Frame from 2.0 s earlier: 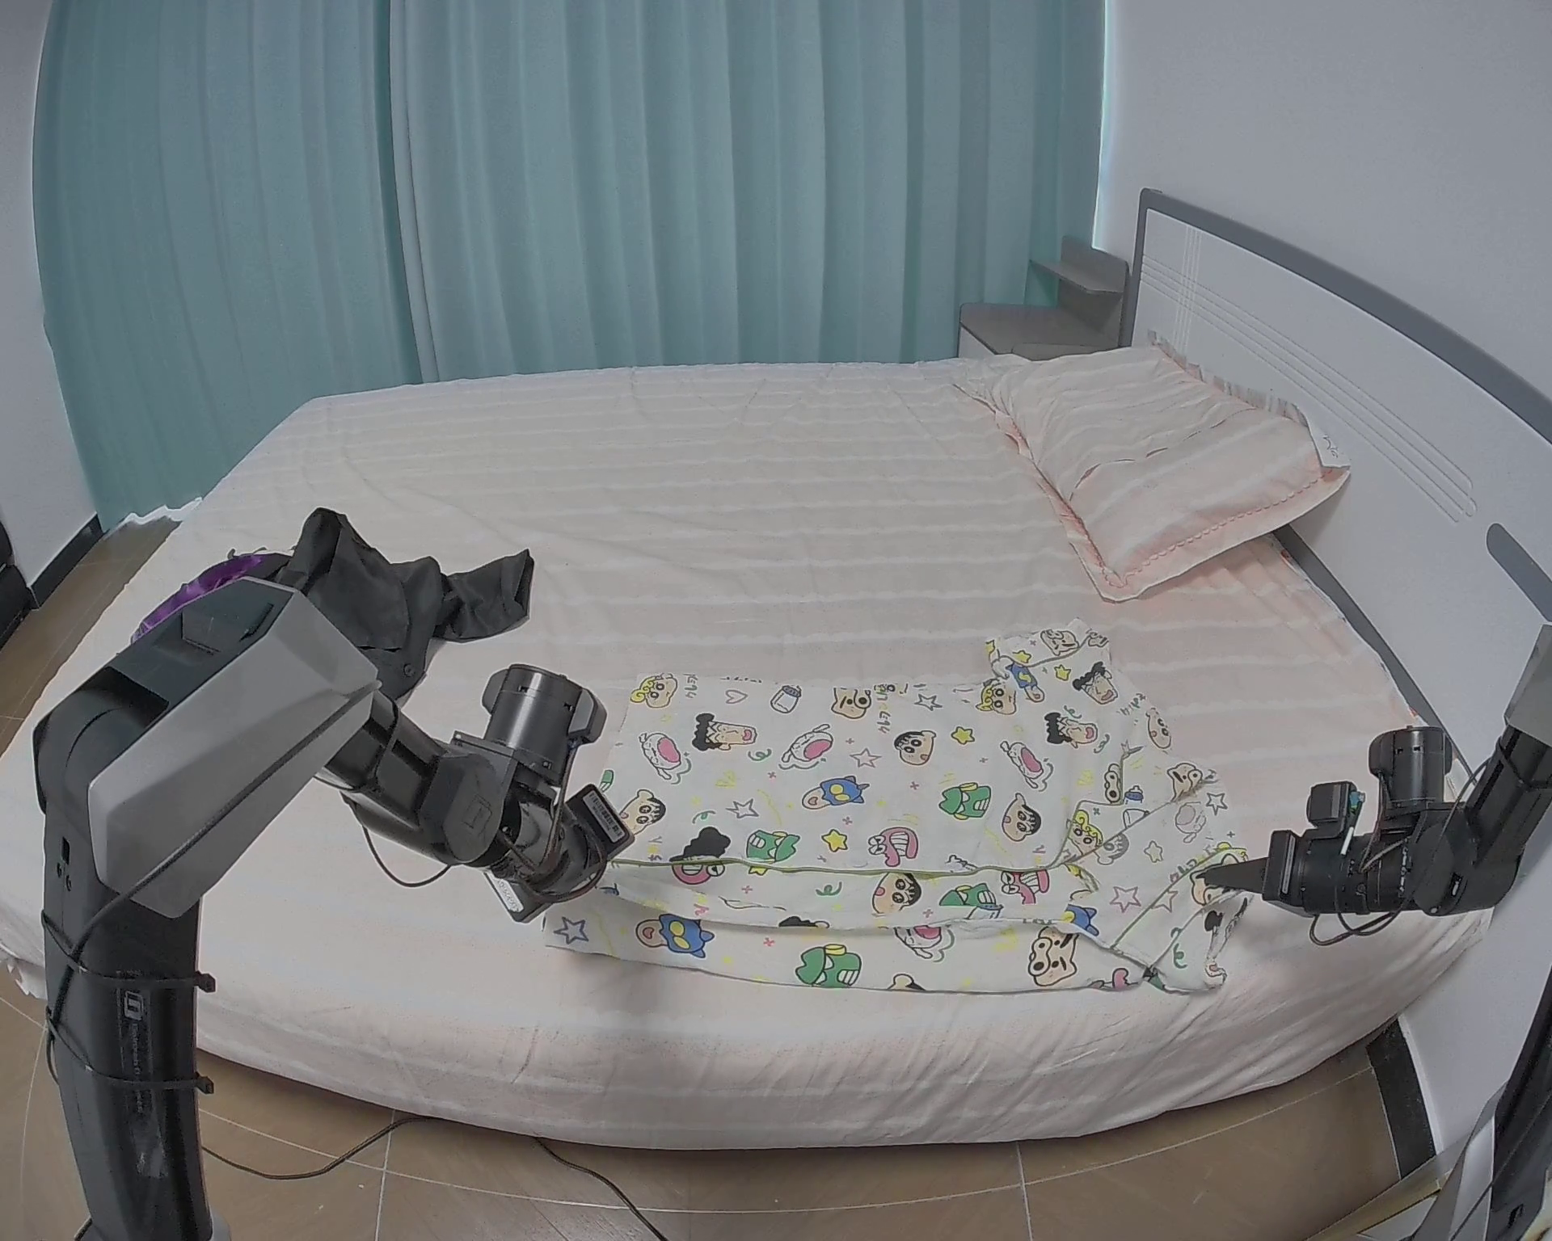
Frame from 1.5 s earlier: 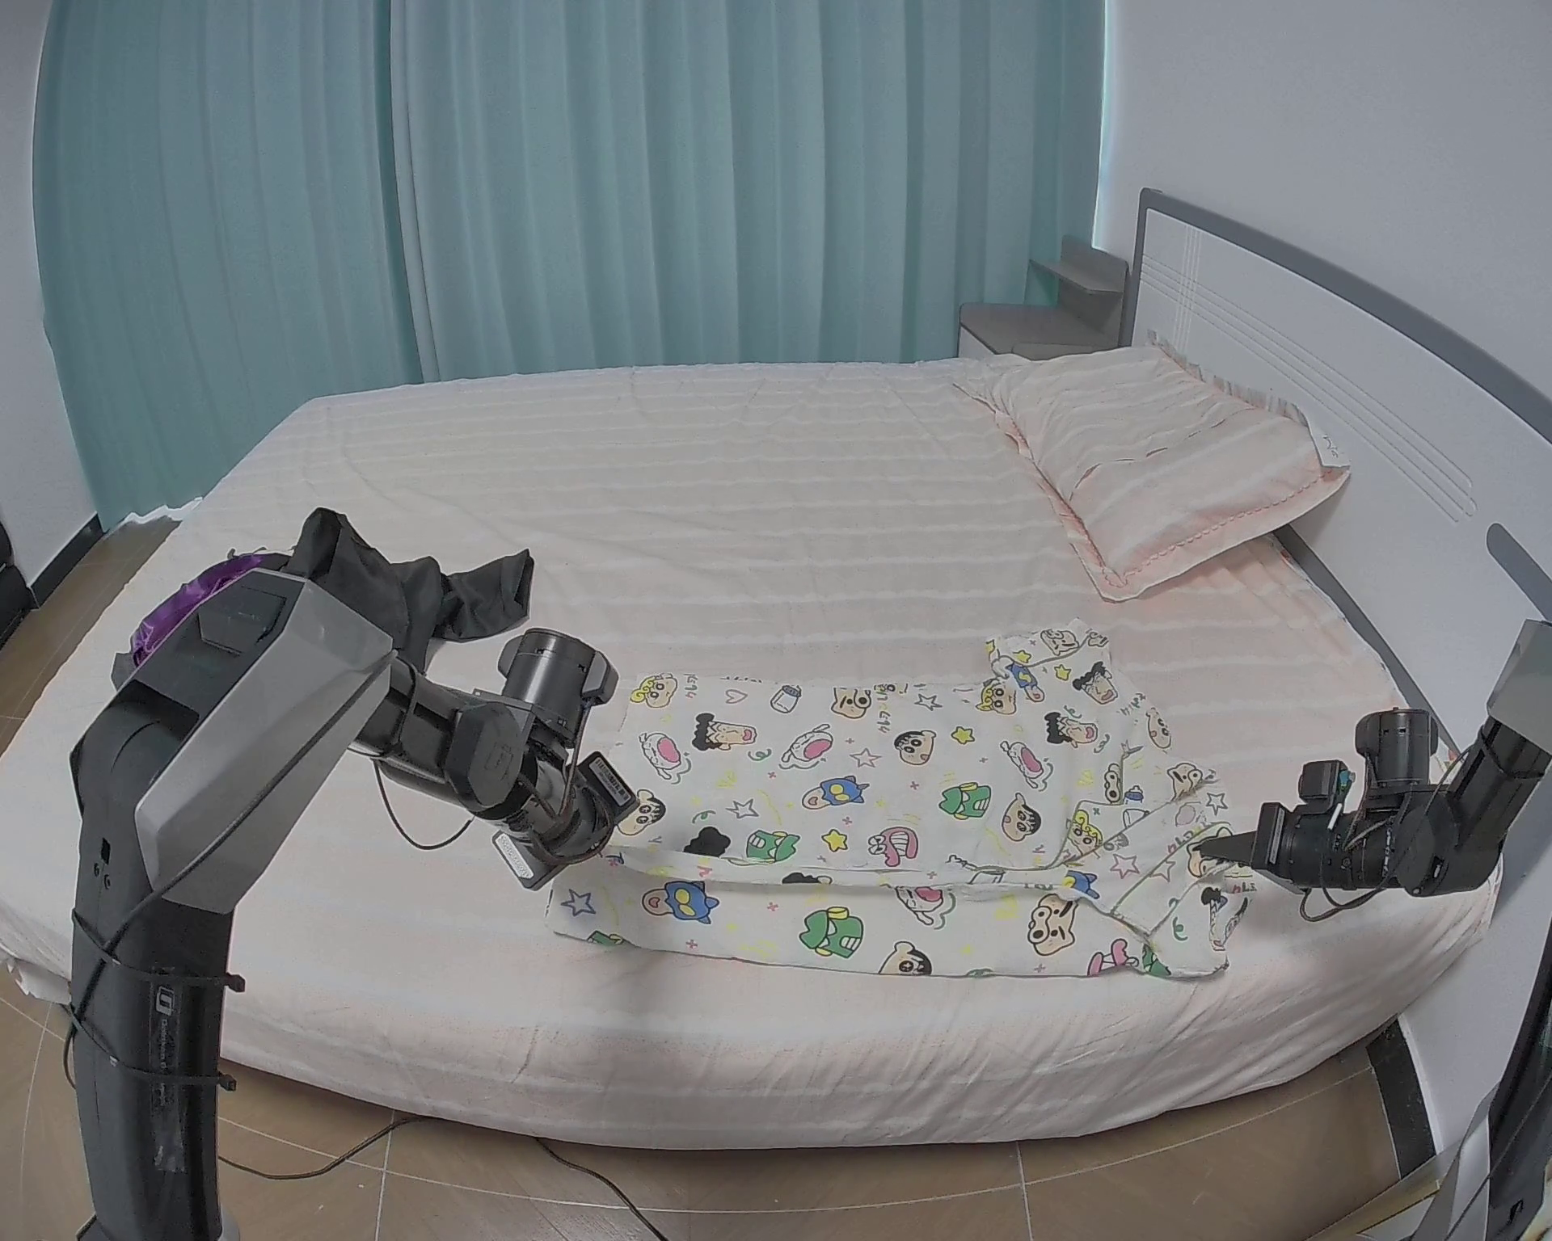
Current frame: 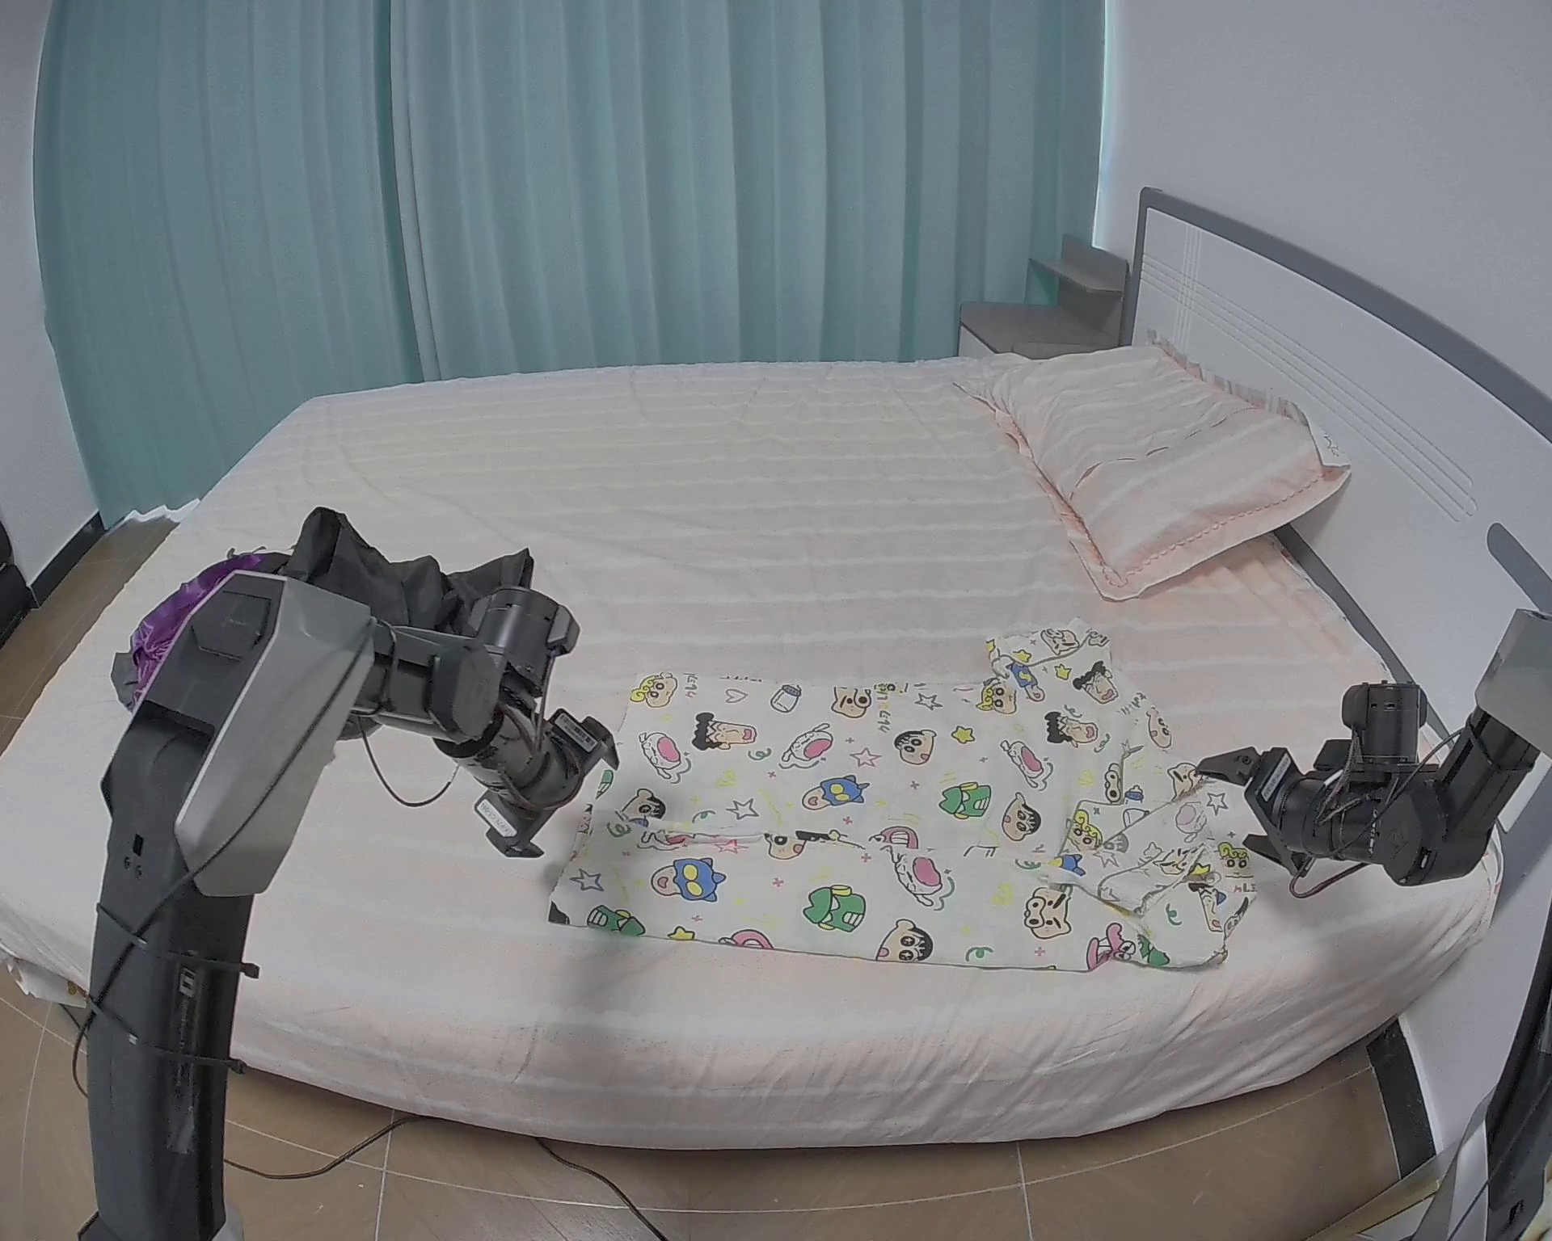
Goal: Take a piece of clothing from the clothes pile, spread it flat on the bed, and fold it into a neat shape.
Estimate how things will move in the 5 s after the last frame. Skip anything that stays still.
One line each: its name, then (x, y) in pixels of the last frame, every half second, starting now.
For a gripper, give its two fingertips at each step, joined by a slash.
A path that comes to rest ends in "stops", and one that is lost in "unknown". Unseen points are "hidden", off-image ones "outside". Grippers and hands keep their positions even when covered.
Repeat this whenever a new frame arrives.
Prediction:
white cartoon-print shirt: (917, 814) (917, 814) (917, 814) (917, 814) (917, 814) (917, 814) (917, 816) (894, 839) (866, 866) (843, 901) (834, 928)
robot's left gripper: (543, 848)/(613, 769) (493, 897)/(556, 802) (481, 890)/(528, 782) (491, 899)/(538, 792) stops
robot's right gripper: (1199, 772)/(1245, 840) (1181, 761)/(1221, 850) (1145, 802)/(1188, 887) (1168, 844)/(1173, 852) (1180, 851)/(1182, 854) (1178, 898)/(1181, 901) (1138, 886)/(1203, 960) (1130, 850)/(1191, 926) (1125, 858)/(1182, 936) stops

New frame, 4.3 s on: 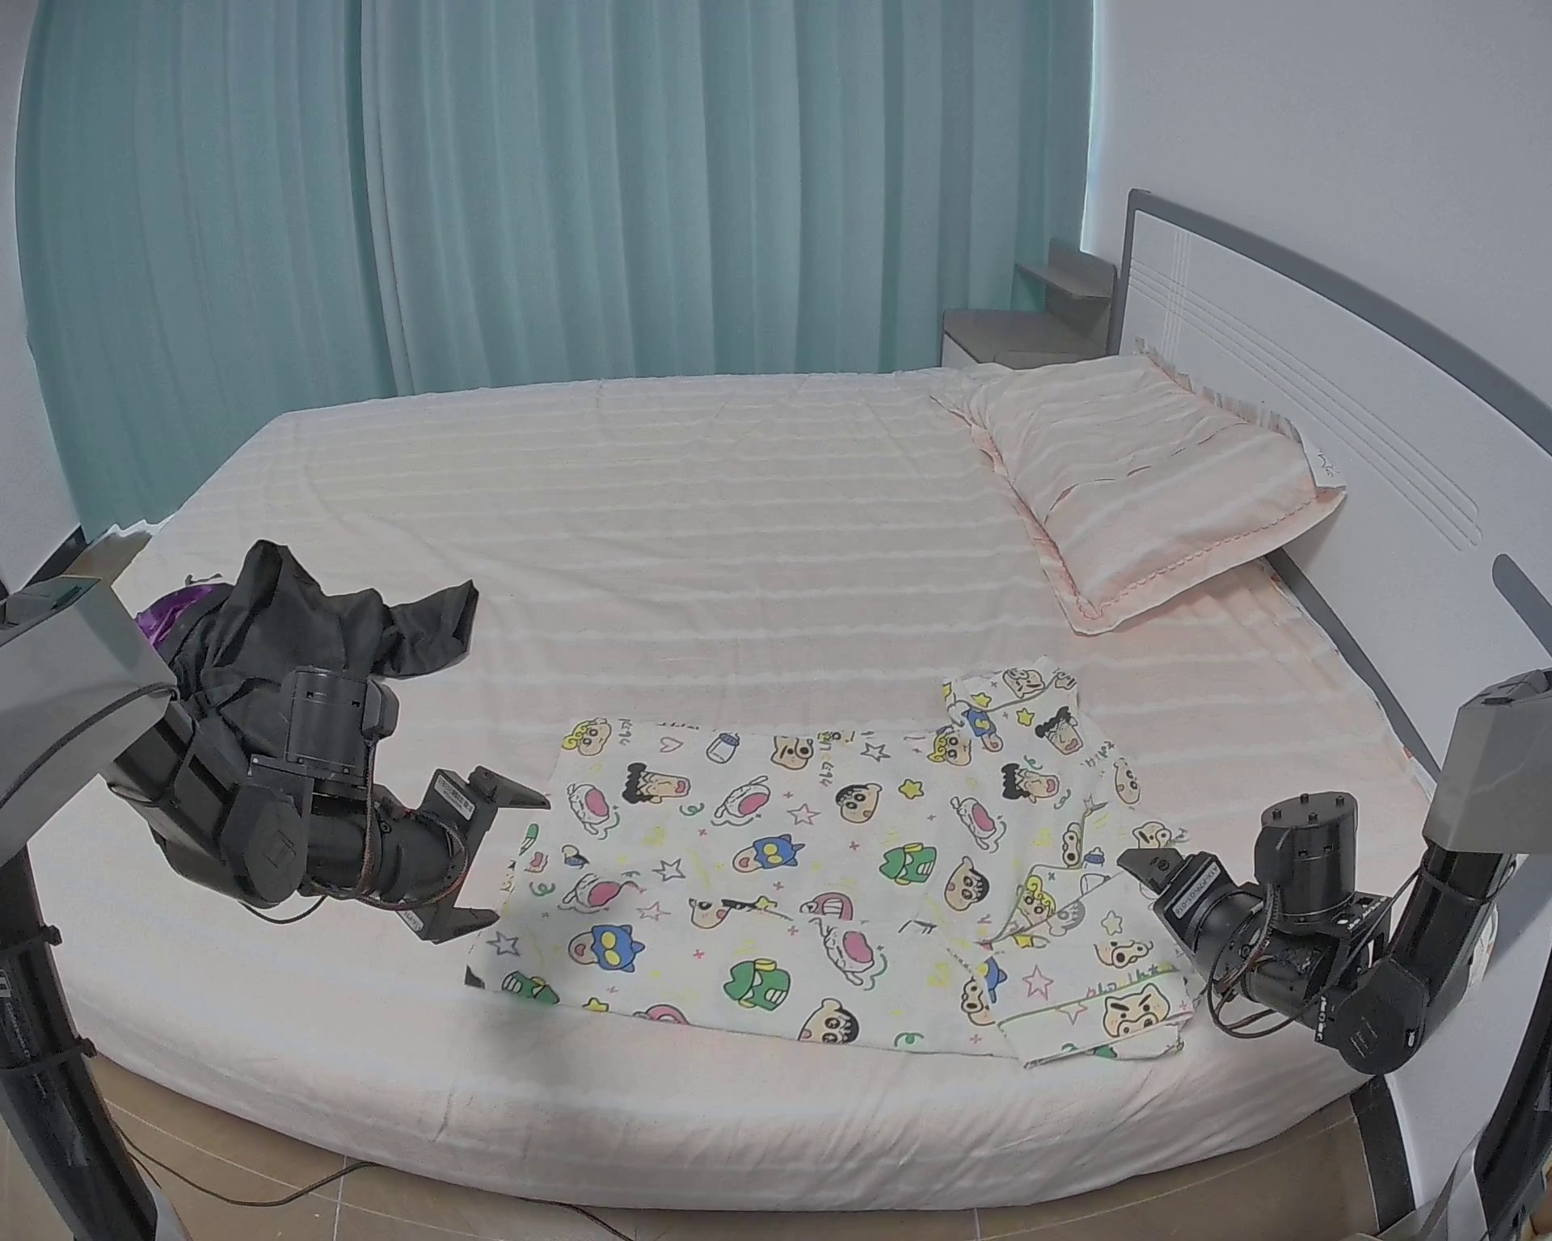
white cartoon-print shirt: (849, 882) (834, 928) (834, 928) (873, 930) (912, 932) (951, 933) stops
robot's left gripper: (495, 911)/(543, 805) (495, 908)/(542, 802) (492, 906)/(538, 799) (493, 911)/(540, 806) (549, 926)/(636, 872) (600, 966)/(703, 958) (589, 981)/(693, 980) (584, 998)/(686, 997) (603, 1025)/(608, 1026) (586, 1052)/(591, 1053) (531, 1038)/(641, 1041)

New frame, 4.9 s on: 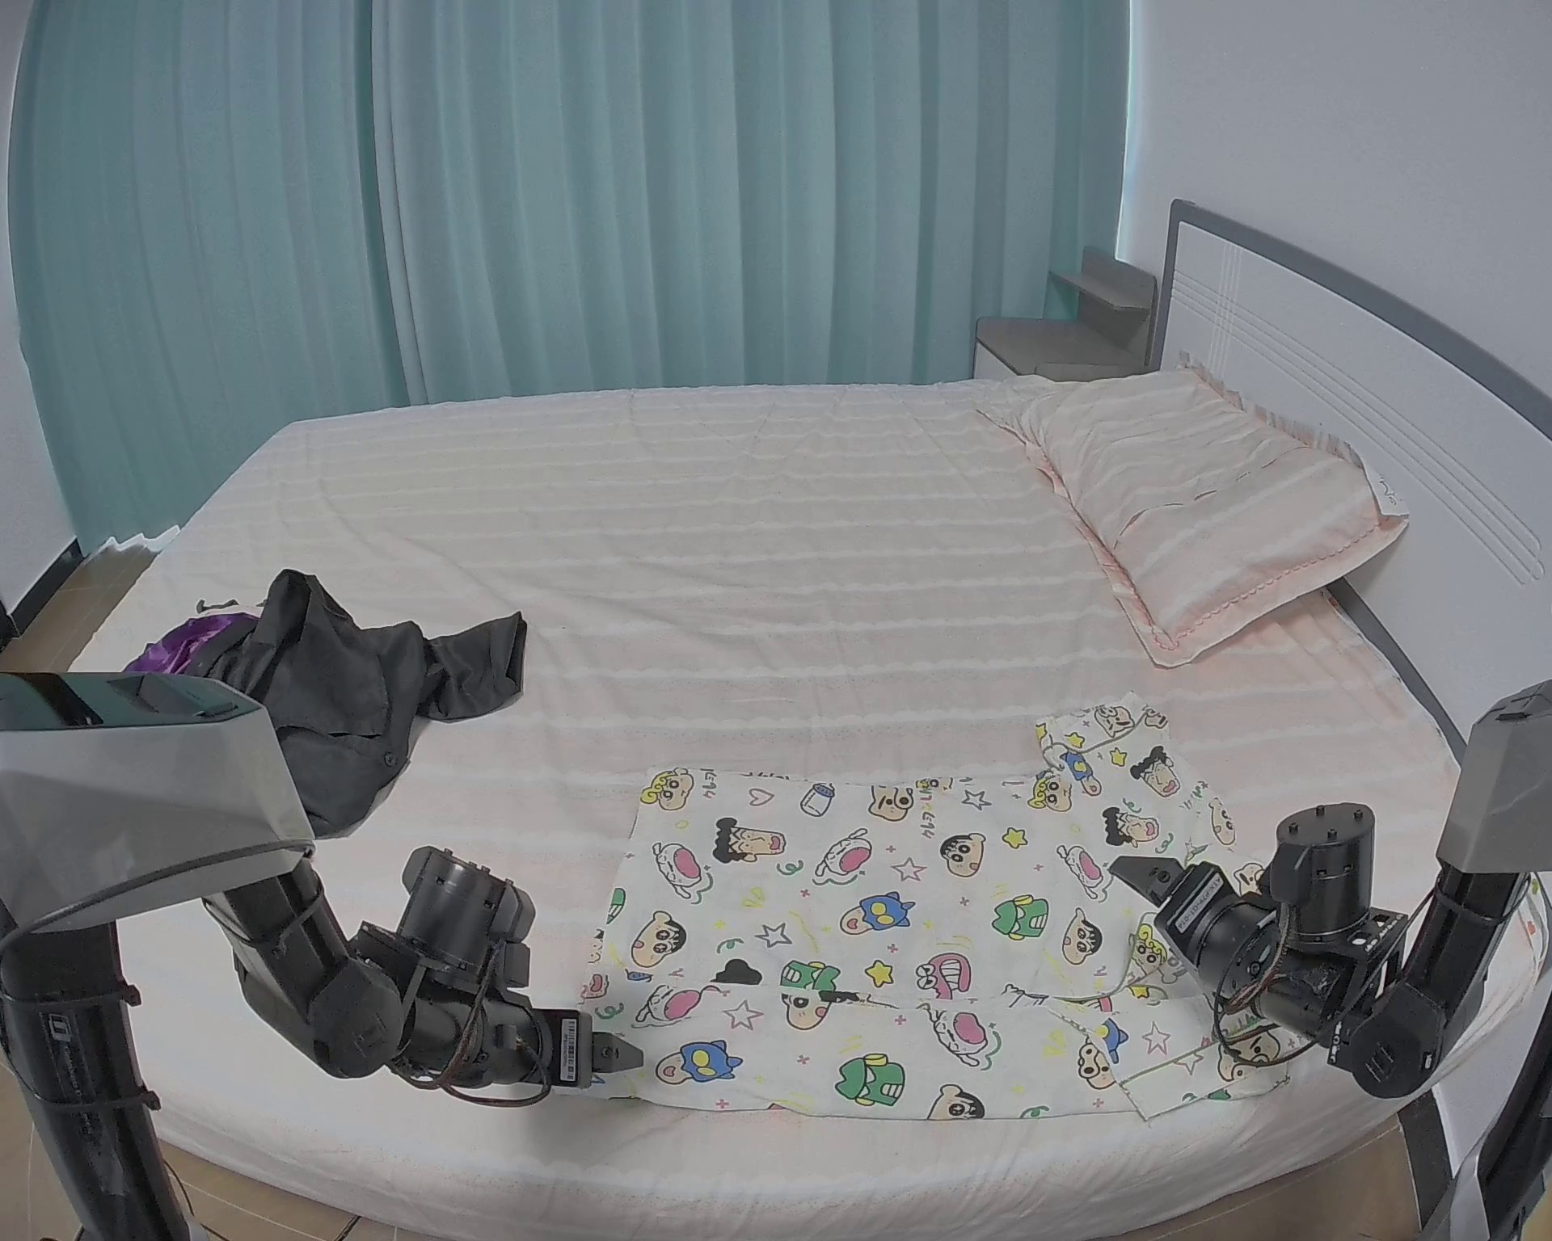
robot's left gripper: (535, 1053)/(635, 1058) (570, 967)/(675, 944) (587, 978)/(693, 968) (631, 980)/(638, 979) (626, 973)/(632, 971) (620, 981)/(627, 979) (615, 979)/(622, 978) (610, 977)/(617, 975) (614, 960)/(624, 957) (554, 968)/(657, 934) (529, 962)/(614, 897)
robot's right gripper: (1119, 867)/(1176, 943) (1156, 831)/(1216, 903) (1192, 844)/(1255, 908) (1230, 900)/(1299, 940) (1239, 974)/(1304, 972) (1208, 995)/(1264, 986) (1229, 999)/(1233, 998) (1247, 951)/(1250, 951) (1243, 954)/(1247, 953) (1238, 921)/(1285, 928) (1255, 881)/(1298, 905)

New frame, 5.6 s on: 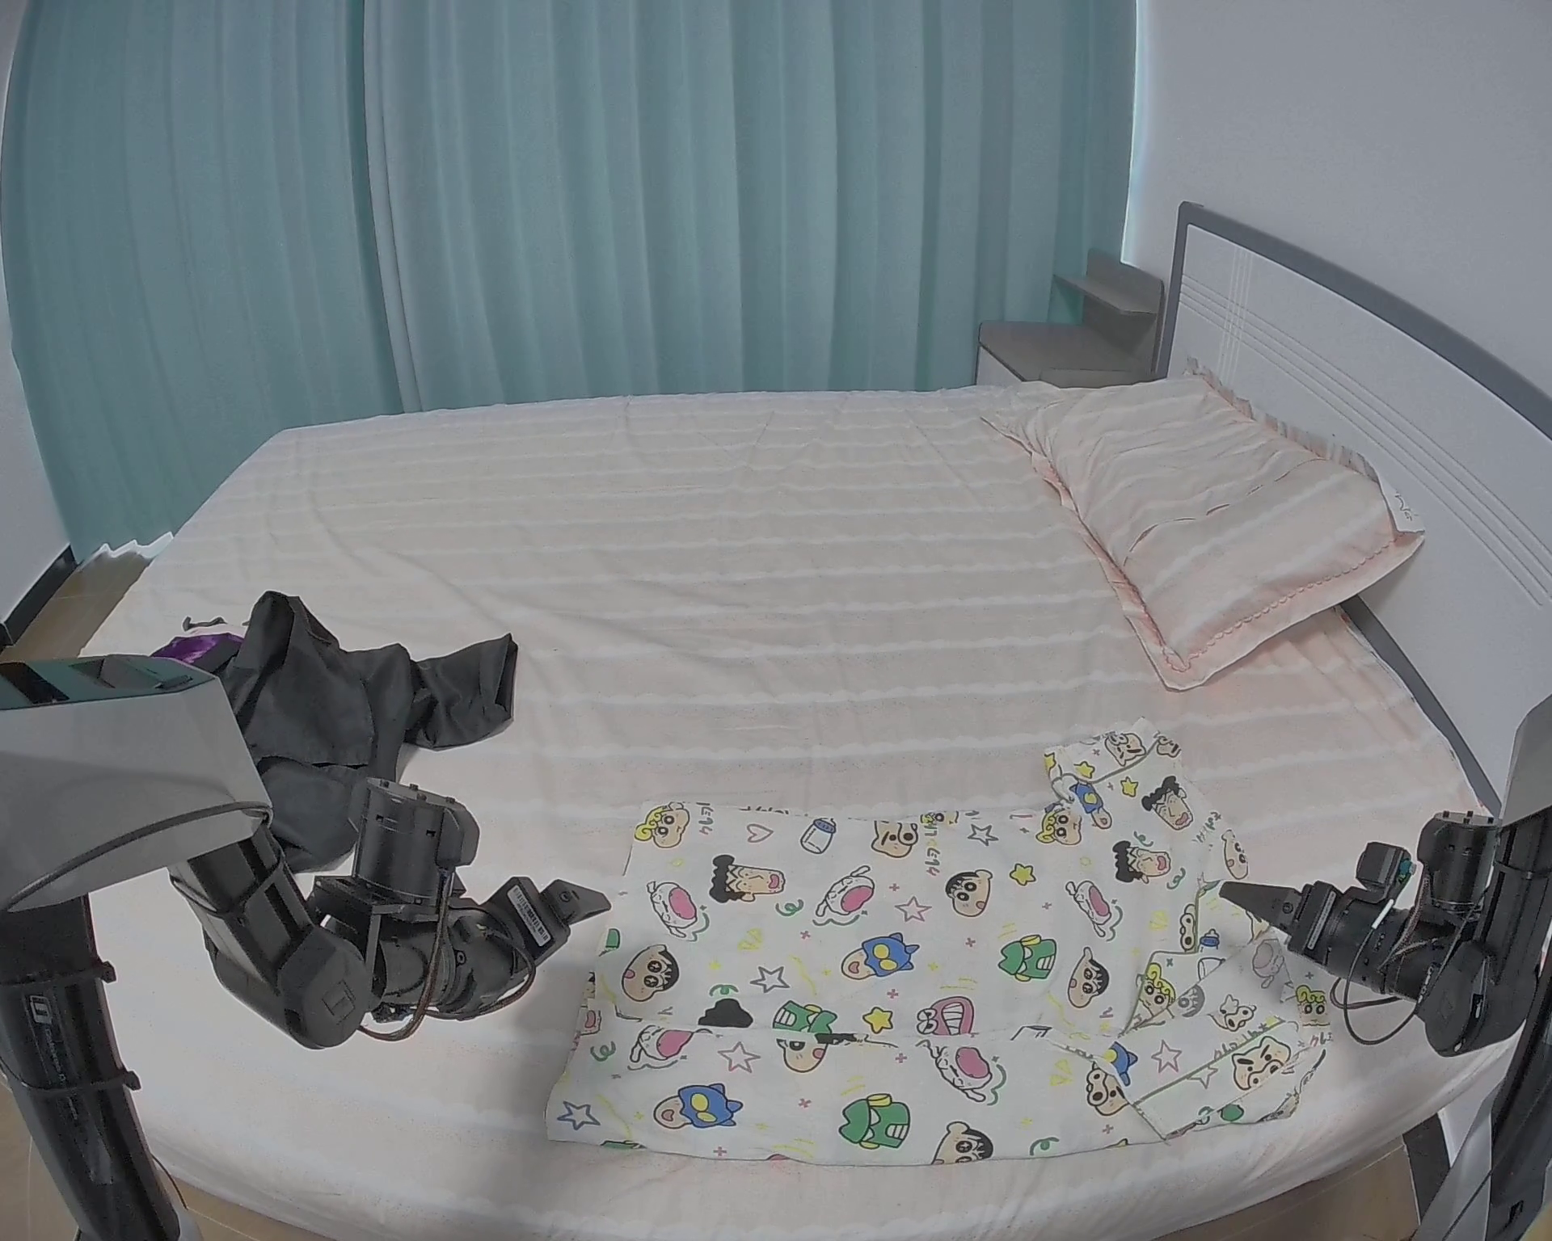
white cartoon-print shirt: (951, 972) (929, 980) (908, 989) (895, 994) (895, 994) (895, 993) (895, 991) (890, 986) stops
robot's left gripper: (521, 973)/(603, 905) (530, 981)/(613, 912) (483, 863)/(566, 799) (540, 806)/(623, 755) (569, 838)/(650, 793) (589, 846)/(667, 803) (612, 810)/(616, 807) (592, 778)/(596, 776) (588, 779)/(591, 777) (589, 782)/(592, 779) (579, 763)/(582, 760)
robot's right gripper: (1227, 889)/(1275, 918) (1220, 895)/(1269, 925) (1207, 901)/(1261, 929) (1189, 885)/(1250, 914) (1185, 874)/(1246, 904) (1172, 868)/(1234, 897) (1149, 816)/(1211, 849) (1109, 766)/(1176, 801) (1081, 770)/(1154, 796) (1099, 787)/(1103, 788) (1120, 761)/(1123, 762)

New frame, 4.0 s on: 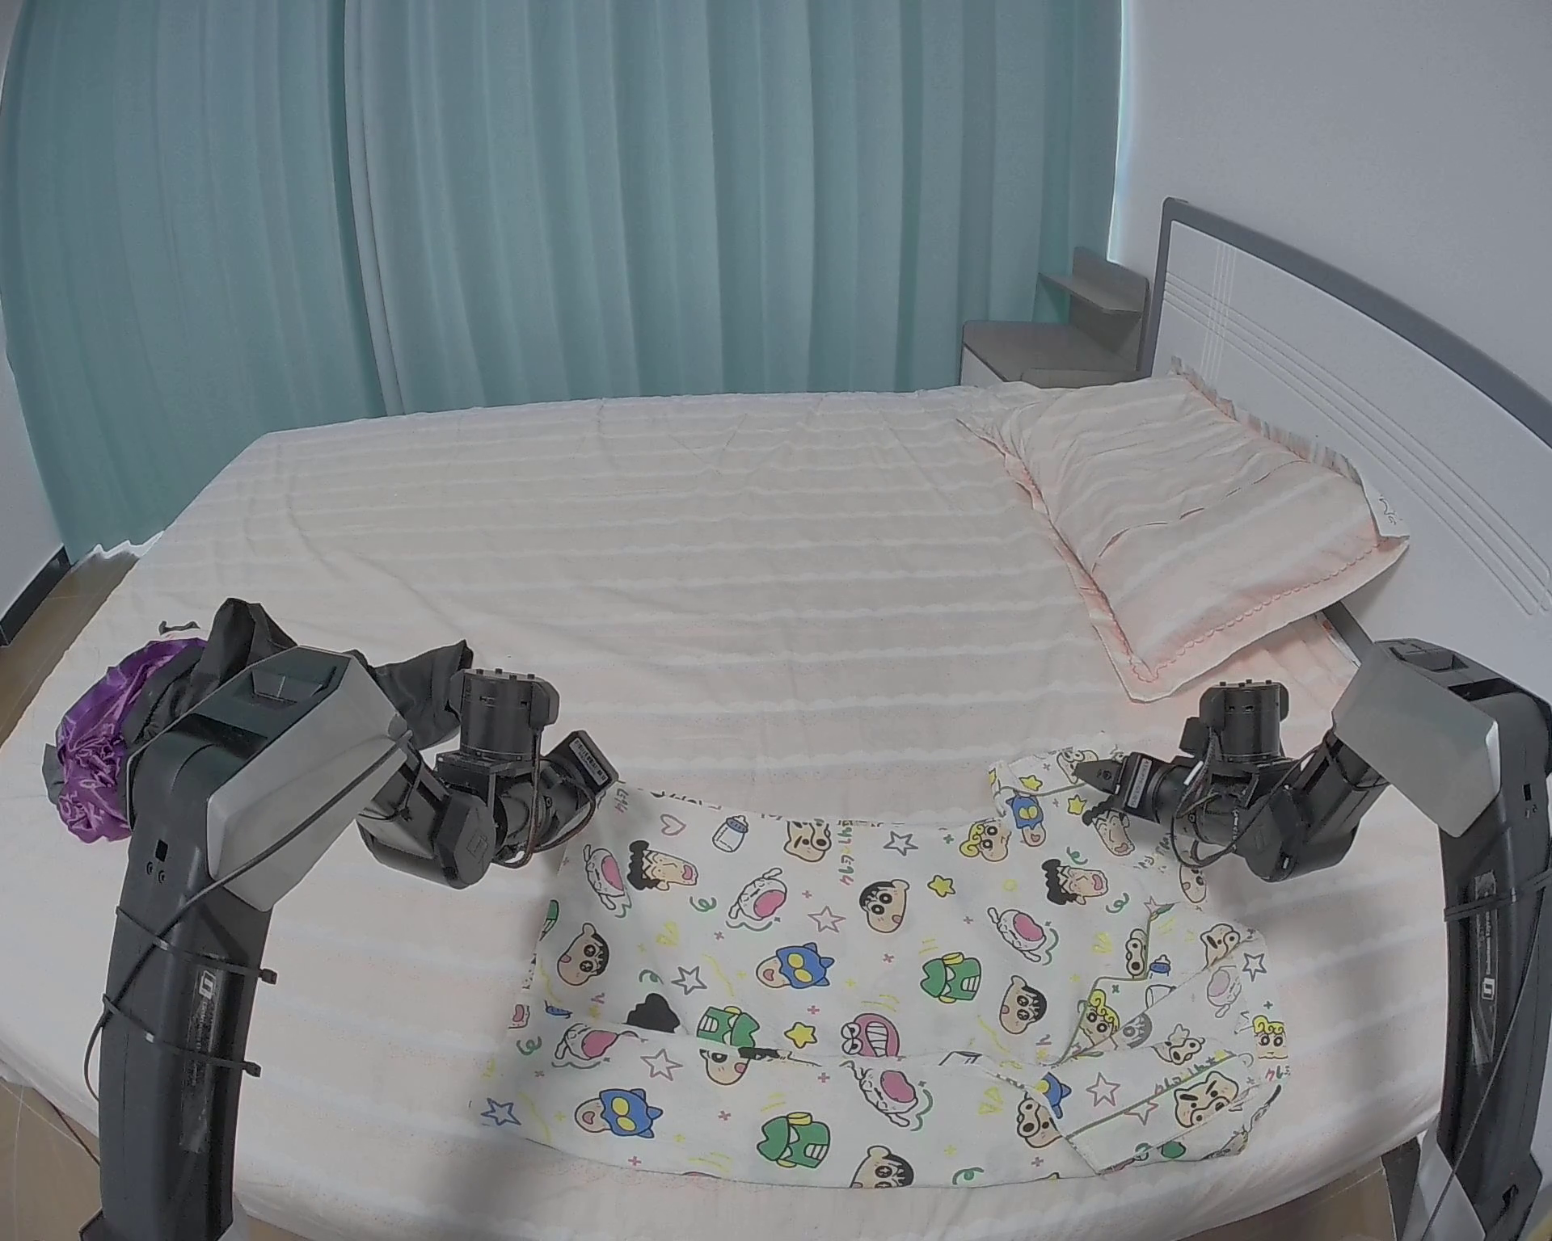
robot's left gripper: (588, 779)/(591, 777) (589, 782)/(592, 779) (579, 763)/(582, 760) (584, 754)/(587, 751) (584, 761)/(587, 759) (583, 762)/(587, 759) (580, 749)/(583, 746) (575, 738)/(579, 735) (573, 752)/(577, 750) (557, 790)/(561, 788) (544, 857)/(549, 856)
robot's right gripper: (1081, 770)/(1154, 796) (1099, 787)/(1103, 788) (1120, 761)/(1123, 762) (1127, 758)/(1130, 760) (1089, 747)/(1152, 778) (1092, 752)/(1117, 765) (1122, 736)/(1124, 738) (1126, 724)/(1128, 727) (1144, 733)/(1146, 735) (1164, 771)/(1167, 773) (1184, 841)/(1187, 843)

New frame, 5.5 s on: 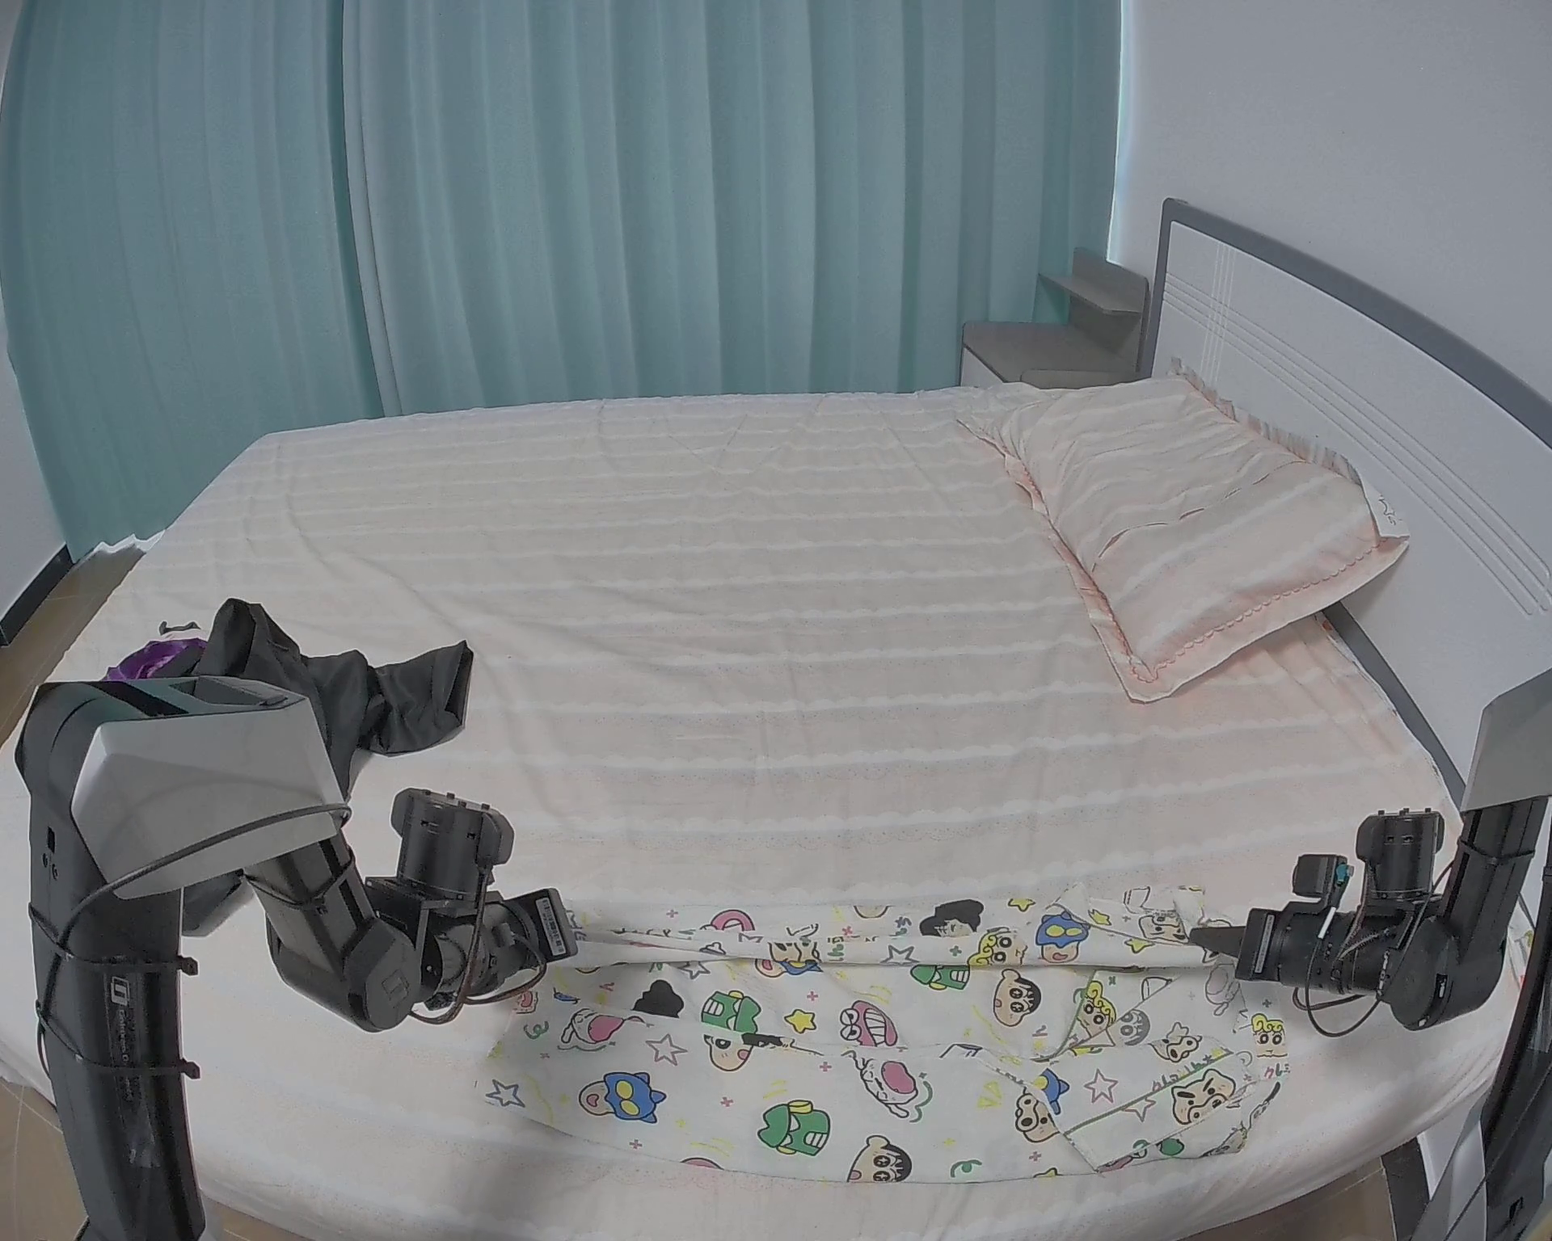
robot's left gripper: (545, 926)/(550, 925) (548, 967)/(553, 966) (551, 983)/(556, 983) (546, 973)/(551, 973) (547, 976)/(552, 975) (548, 980)/(558, 979) (485, 991)/(585, 974) (488, 964)/(553, 891) (497, 945)/(554, 872) (498, 958)/(556, 886) (498, 959)/(556, 886)
robot's right gripper: (1195, 933)/(1197, 933) (1217, 976)/(1220, 976) (1225, 989)/(1227, 989) (1240, 995)/(1243, 995) (1239, 1030)/(1241, 1029) (1238, 1036)/(1240, 1036) (1209, 1033)/(1264, 1019) (1219, 997)/(1277, 999) (1175, 1011)/(1239, 1026) (1197, 989)/(1220, 994) (1217, 978)/(1220, 978)

